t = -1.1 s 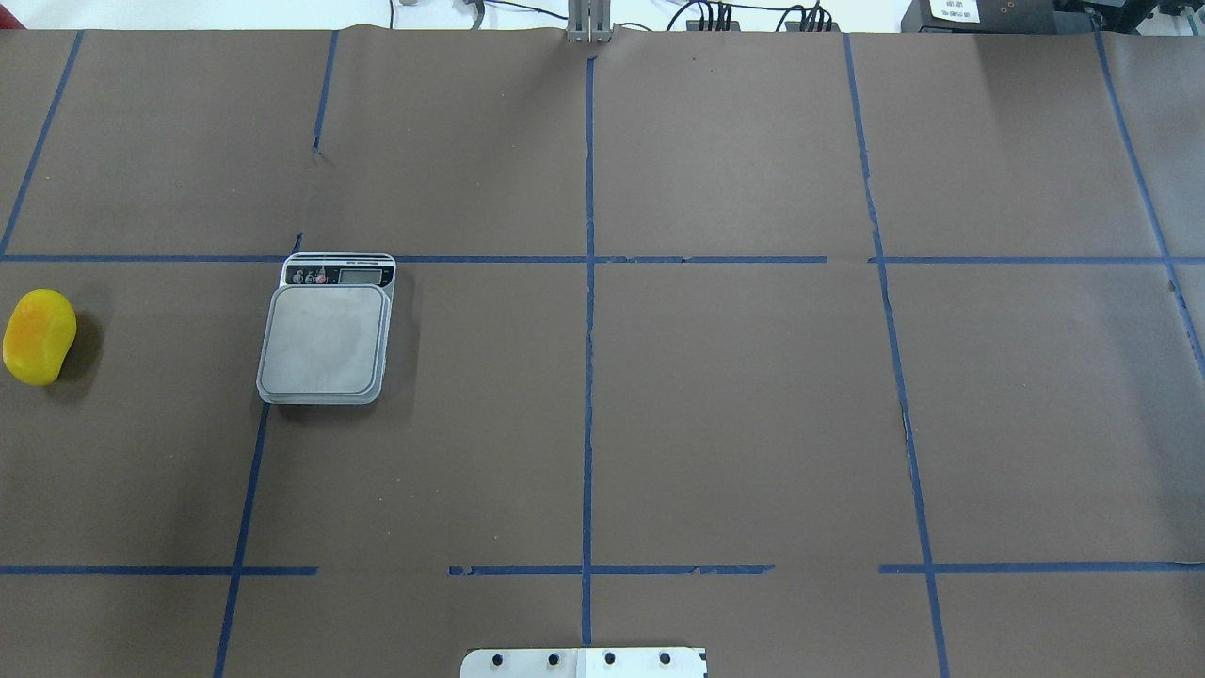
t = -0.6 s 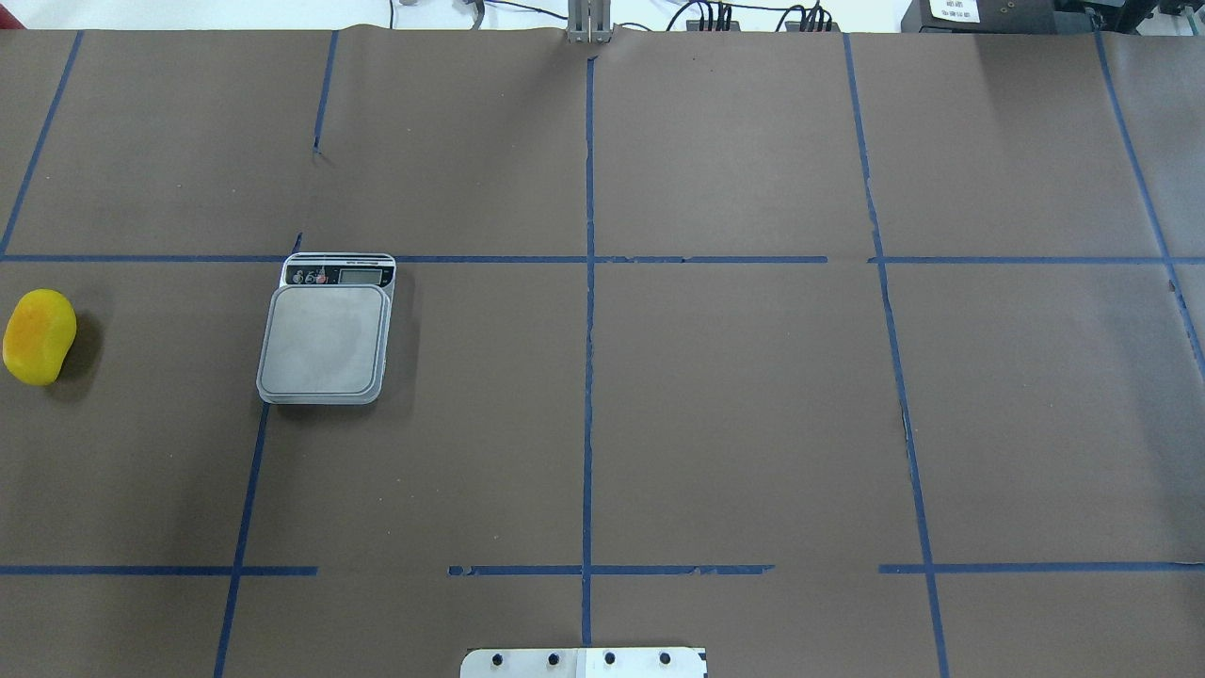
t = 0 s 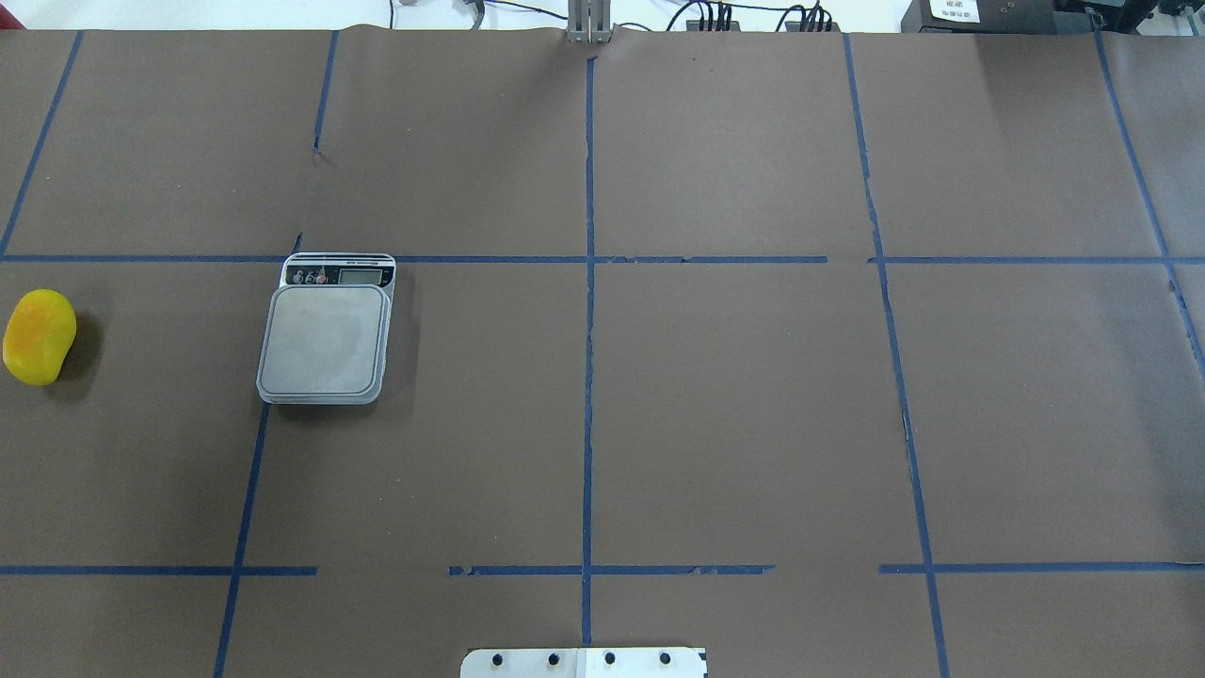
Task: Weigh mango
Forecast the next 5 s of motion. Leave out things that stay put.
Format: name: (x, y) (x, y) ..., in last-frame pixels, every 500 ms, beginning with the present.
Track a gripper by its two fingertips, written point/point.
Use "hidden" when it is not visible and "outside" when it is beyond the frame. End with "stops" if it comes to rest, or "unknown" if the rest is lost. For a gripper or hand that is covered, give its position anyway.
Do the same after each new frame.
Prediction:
yellow mango: (40, 337) (40, 337) (40, 337) (40, 337) (40, 337) (41, 333) (43, 327) (148, 310) (296, 288) (323, 310) (323, 312)
robot's left gripper: outside outside outside/(17, 314) outside/(62, 324) (26, 317)/(89, 323) (38, 320)/(82, 325) (45, 317)/(86, 321) (122, 246)/(170, 246) (281, 273)/(327, 270) (311, 297)/(355, 293) (308, 300)/(353, 297)

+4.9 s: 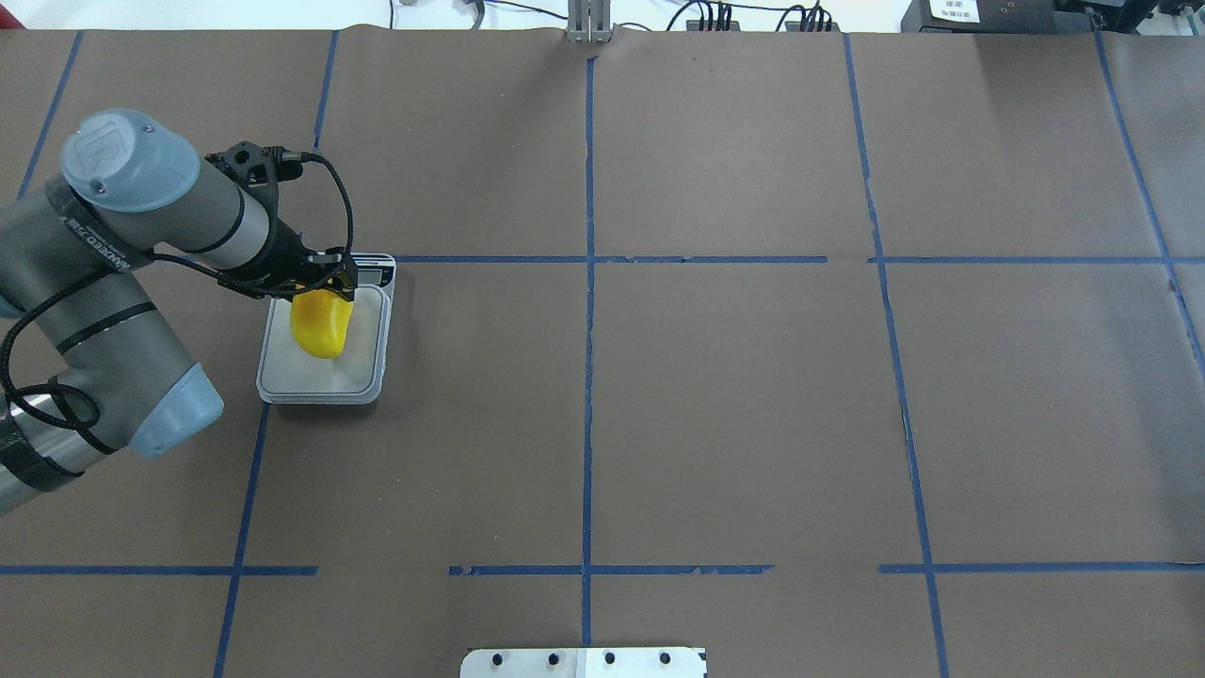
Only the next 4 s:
robot's left gripper: (310, 299)/(354, 296) (293, 298)/(361, 293) (254, 244)/(326, 249) (38, 131)/(112, 159) outside outside outside stops

